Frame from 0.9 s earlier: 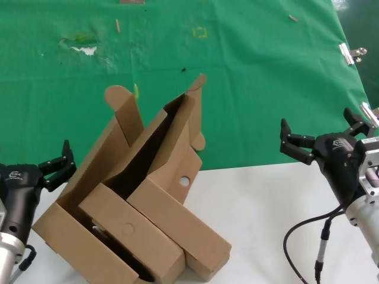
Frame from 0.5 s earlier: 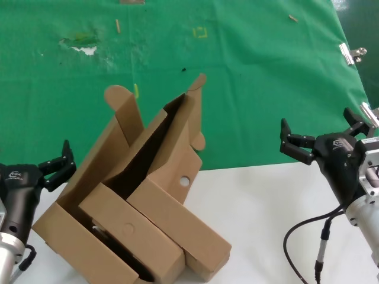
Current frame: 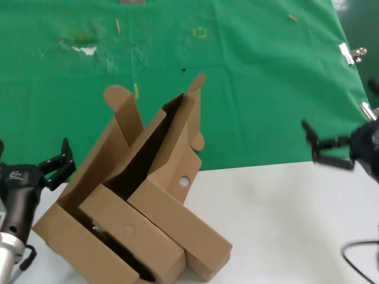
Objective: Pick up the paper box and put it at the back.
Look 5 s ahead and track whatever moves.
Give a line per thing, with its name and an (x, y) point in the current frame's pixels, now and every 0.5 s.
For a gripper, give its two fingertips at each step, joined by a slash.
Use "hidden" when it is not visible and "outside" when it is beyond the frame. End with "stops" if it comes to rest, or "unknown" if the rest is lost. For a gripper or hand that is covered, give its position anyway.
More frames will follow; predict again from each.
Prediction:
brown cardboard box with open lid: (180, 189) (180, 189) (180, 189) (180, 189) (180, 189) (232, 147) (283, 105) (322, 72) (310, 78) (297, 84) (280, 91)
robot's left gripper: outside/(62, 143) (6, 140)/(55, 139) (19, 137)/(44, 136) (29, 135)/(36, 135) stops
robot's right gripper: (304, 126)/(370, 85) (272, 239)/(298, 177) (259, 279)/(270, 214) outside/(245, 236) outside/(221, 250) (215, 264)/(218, 249) (286, 149)/(289, 146) (272, 147)/(273, 143) (299, 168)/(299, 165) (311, 154)/(311, 151) (290, 162)/(290, 159)

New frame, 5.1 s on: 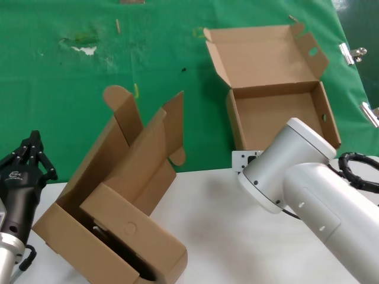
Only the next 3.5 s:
brown cardboard box with open lid: (275, 92) (268, 98) stops
robot's left gripper: (30, 135)/(34, 135) (30, 135)/(34, 135) (30, 135)/(34, 135) (30, 135)/(34, 135) (29, 135)/(36, 135) (21, 136)/(42, 136) (9, 139)/(53, 138) outside/(61, 142)
robot's right gripper: (286, 161)/(286, 158) (277, 161)/(277, 155) (275, 152)/(278, 128) (265, 136)/(291, 95) (248, 140)/(286, 87) (215, 141)/(254, 86) (203, 130)/(250, 79) (220, 115)/(277, 76)

